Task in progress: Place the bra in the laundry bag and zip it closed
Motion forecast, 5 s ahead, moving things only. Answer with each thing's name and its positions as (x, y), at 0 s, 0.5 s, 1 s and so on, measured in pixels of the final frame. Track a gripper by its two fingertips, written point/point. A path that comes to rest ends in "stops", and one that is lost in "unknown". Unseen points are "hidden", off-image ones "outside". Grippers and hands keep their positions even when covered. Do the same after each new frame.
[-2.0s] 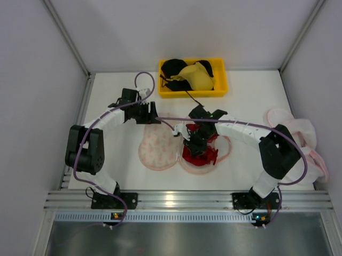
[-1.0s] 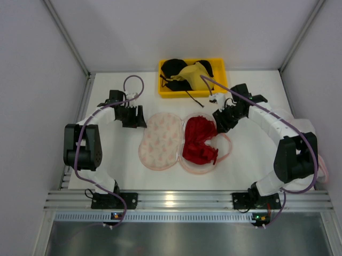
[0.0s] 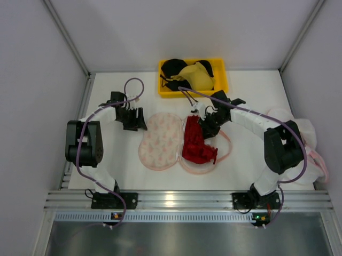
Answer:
robot's left gripper: (138, 130)/(147, 129) (138, 130)/(147, 129) (139, 130)/(147, 129) (139, 130)/(147, 129) (137, 133)/(147, 132) (137, 133)/(146, 132) (139, 134)/(146, 133) (147, 136)/(147, 136) (153, 124)/(153, 124) (154, 122)/(154, 122) (164, 119)/(164, 119)
robot's right gripper: (204, 138)/(204, 138) (212, 142)/(215, 136) (215, 160)/(218, 152) (204, 146)/(204, 146) (201, 143)/(201, 143) (193, 144)/(193, 144) (192, 146)/(195, 136) (213, 128)/(220, 119) (215, 120)/(221, 116) (199, 122)/(200, 121) (193, 125)/(199, 119)

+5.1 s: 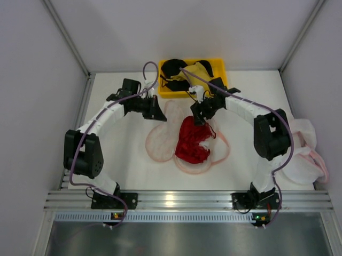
pink floral laundry bag: (186, 138) (198, 141) (203, 145) (197, 145) (188, 145) (181, 144) (178, 144) (180, 143) (187, 139) (192, 135) (191, 135)
red bra: (194, 140) (197, 141) (201, 143) (196, 143) (187, 143) (181, 143) hidden hidden hidden (193, 134) (192, 134)
robot's left gripper: (167, 120)/(167, 120) (198, 128)/(198, 128) (214, 148)/(214, 148) (209, 146)/(209, 146) (185, 154)/(185, 155) (172, 154)/(169, 155) (170, 154)/(167, 155) (173, 151)/(168, 153) (172, 132)/(168, 142) (167, 132)/(173, 134) (174, 140)/(179, 138)
robot's right gripper: (195, 124)/(202, 117) (226, 115)/(236, 109) (231, 121)/(246, 114) (231, 123)/(243, 120) (237, 114)/(248, 113) (198, 129)/(205, 125) (187, 132)/(191, 131) (191, 134)/(191, 134) (205, 130)/(205, 130) stops

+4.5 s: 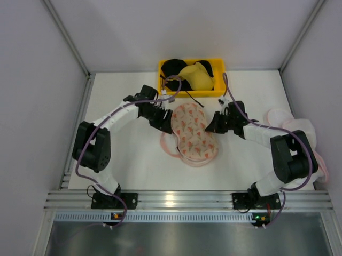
pink floral laundry bag: (192, 135) (191, 135) (190, 135) (183, 135) (183, 135) (183, 135) (183, 135) (184, 134) (184, 134) (185, 132) (185, 131)
red bra: (193, 134) (192, 134) (191, 134) hidden hidden (185, 133) (186, 133) (186, 132) (186, 132) (187, 130) (188, 129)
robot's left gripper: (166, 130)/(172, 133) (174, 140)/(179, 138) (178, 139)/(179, 138) (171, 138)/(171, 138) (172, 137)/(172, 137) (163, 129)/(171, 128) (183, 130)/(185, 142) (206, 163)/(200, 172) (209, 154)/(203, 161) (205, 156)/(205, 156) (199, 163)/(199, 163)
robot's right gripper: (206, 130)/(206, 130) (205, 130)/(205, 130) (204, 131)/(205, 131) (202, 130)/(212, 131) (194, 140)/(200, 141) (196, 141)/(196, 142) (197, 141)/(197, 141) (197, 141)/(197, 141) (198, 141)/(198, 141) (199, 139)/(199, 139) (199, 138)/(199, 138)

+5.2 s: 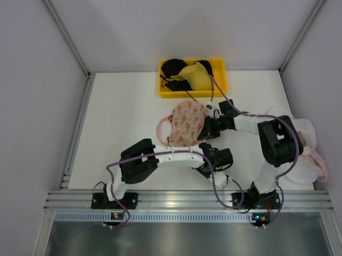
pink floral laundry bag: (185, 131) (185, 130) (183, 131) (180, 134) (180, 136) (176, 140) (175, 146) (177, 149) (178, 151) (179, 153) (182, 153)
red bra: (187, 129) (186, 128) (184, 129) (181, 132) (180, 134) (176, 138) (176, 144) (177, 147) (178, 150) (178, 152) (181, 152)
robot's left gripper: (198, 165)/(198, 165) (203, 156)/(203, 156) (203, 158)/(203, 158) (193, 168)/(193, 168) (208, 158)/(208, 158) (200, 164)/(200, 164) (198, 167)/(198, 167) (209, 159)/(209, 159) (201, 165)/(201, 165) (191, 170)/(191, 170) (201, 161)/(201, 161)
robot's right gripper: (198, 139)/(199, 139) (199, 144)/(208, 146) (202, 147)/(202, 147) (201, 145)/(205, 146) (204, 148)/(212, 151) (206, 148)/(206, 149) (204, 141)/(212, 144) (206, 148)/(210, 150) (208, 148)/(208, 148) (210, 148)/(210, 148) (208, 140)/(216, 144)

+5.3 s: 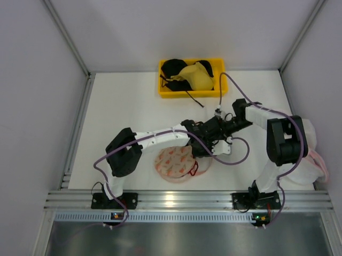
pink floral laundry bag: (183, 154) (182, 154) (180, 152) (179, 141) (181, 134) (182, 132) (184, 132) stops
red bra: (182, 153) (181, 153) (180, 152) (178, 141) (180, 134) hidden hidden hidden hidden hidden hidden
robot's left gripper: (201, 157)/(201, 157) (201, 160)/(201, 160) (202, 155)/(202, 158) (174, 114)/(183, 132) (176, 140)/(177, 143) (189, 158)/(190, 161) (185, 159)/(186, 161) (184, 160)/(185, 162) (185, 161)/(185, 161) (183, 159)/(183, 161) (184, 158)/(186, 162)
robot's right gripper: (206, 144)/(213, 148) (195, 148)/(201, 153) (193, 144)/(193, 145) (192, 137)/(192, 137) (194, 133)/(195, 133) (196, 134)/(196, 134) (198, 135)/(199, 135) stops

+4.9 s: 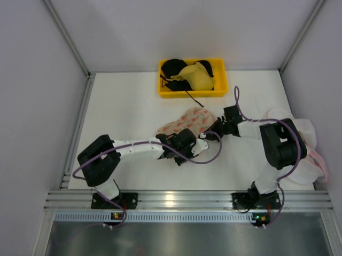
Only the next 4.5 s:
robot's left gripper: (184, 158)/(186, 162) (186, 159)/(186, 159) (177, 155)/(177, 156) (168, 155)/(168, 155) (166, 160)/(166, 160) (167, 149)/(167, 149) (170, 153)/(170, 153) (173, 141)/(174, 141) (171, 147)/(172, 149) (166, 145)/(169, 151)

